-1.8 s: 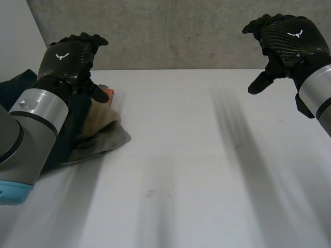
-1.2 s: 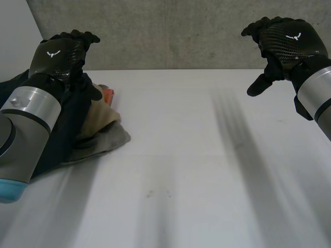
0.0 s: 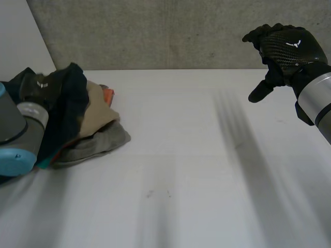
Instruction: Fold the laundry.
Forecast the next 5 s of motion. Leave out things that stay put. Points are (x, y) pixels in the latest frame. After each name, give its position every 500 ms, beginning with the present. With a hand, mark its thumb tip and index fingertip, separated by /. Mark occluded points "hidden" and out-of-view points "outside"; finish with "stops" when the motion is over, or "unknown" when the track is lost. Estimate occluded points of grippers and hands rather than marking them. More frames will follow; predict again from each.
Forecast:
dark navy shorts: (38, 120) (141, 107) (157, 132) (170, 150) (199, 140) (206, 144) (206, 146) (206, 146) (198, 131) (178, 98) (182, 134)
left black robot hand: (56, 103)/(60, 83) (168, 59)/(176, 31) (128, 100)/(136, 76) (95, 132)/(103, 115) (122, 147)/(134, 123) (124, 167)/(135, 128) (121, 180)/(133, 139) (128, 176)/(137, 151) (125, 133)/(131, 111) outside (133, 65)/(145, 25)
right black robot hand: (251, 100)/(244, 40) (266, 86)/(262, 23) (253, 140)/(243, 89) (244, 175)/(230, 143) (262, 106)/(252, 89) (266, 115)/(253, 75) (248, 183)/(234, 140) (241, 203)/(229, 163) (248, 159)/(236, 128) outside (253, 83)/(243, 53)

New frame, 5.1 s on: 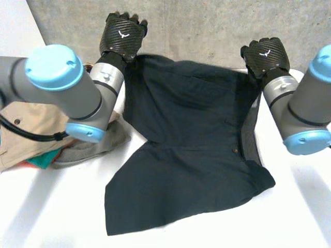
dark navy shorts: (184, 145) (186, 158) (186, 158) (186, 158) (186, 157) (187, 143) (187, 148) (204, 142) (209, 133) (211, 130) (216, 132)
left black robot hand: (133, 65)/(145, 25) (122, 103)/(134, 54) (123, 201)/(137, 156) (124, 231)/(139, 195) (127, 216)/(139, 194) (123, 163)/(132, 138) (132, 194)/(142, 172) (148, 135)/(156, 116) (157, 105)/(166, 80) (156, 109)/(167, 75) (151, 124)/(163, 82)
right black robot hand: (253, 83)/(243, 53) (258, 126)/(240, 82) (267, 169)/(242, 134) (268, 187)/(243, 154) (264, 186)/(242, 152) (262, 197)/(240, 152) (269, 169)/(254, 148) (276, 143)/(262, 122) (266, 120)/(255, 96) (262, 112)/(253, 88) (268, 113)/(259, 93)

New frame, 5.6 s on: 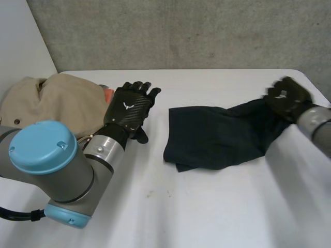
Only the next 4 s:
dark navy shorts: (222, 135) (211, 137) (199, 138) (197, 138) (197, 138) (206, 134) (261, 115) (299, 108) (309, 109)
left black robot hand: (145, 141)/(159, 90) (157, 145)/(167, 105) (168, 149)/(175, 119) (169, 132)/(186, 86) (182, 134)/(215, 72) (185, 137)/(223, 72) (185, 141)/(223, 77) (184, 144)/(221, 81) (182, 142)/(219, 78)
right black robot hand: (277, 115)/(266, 98) (248, 128)/(239, 104) (220, 141)/(211, 110) (231, 140)/(217, 102) (235, 162)/(227, 123) (231, 158)/(224, 126) (285, 131)/(284, 107) outside outside

